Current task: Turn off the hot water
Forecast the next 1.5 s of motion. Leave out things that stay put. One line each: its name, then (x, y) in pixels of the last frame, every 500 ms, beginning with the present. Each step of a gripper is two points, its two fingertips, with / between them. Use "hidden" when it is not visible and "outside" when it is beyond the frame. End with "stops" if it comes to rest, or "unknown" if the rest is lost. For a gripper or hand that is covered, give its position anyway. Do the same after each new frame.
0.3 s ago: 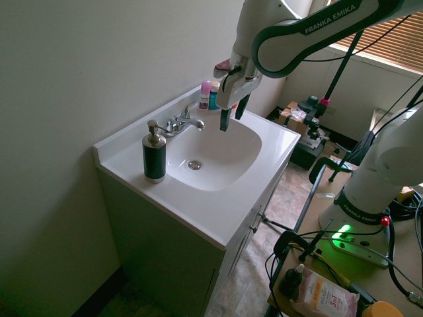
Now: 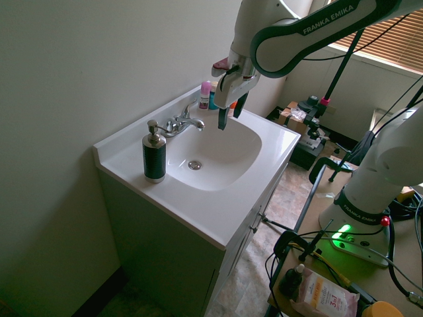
white Franka gripper with black fingers: (221, 129)/(235, 118) (202, 123)/(218, 109) (183, 124)/(200, 109) (168, 126)/(186, 112)

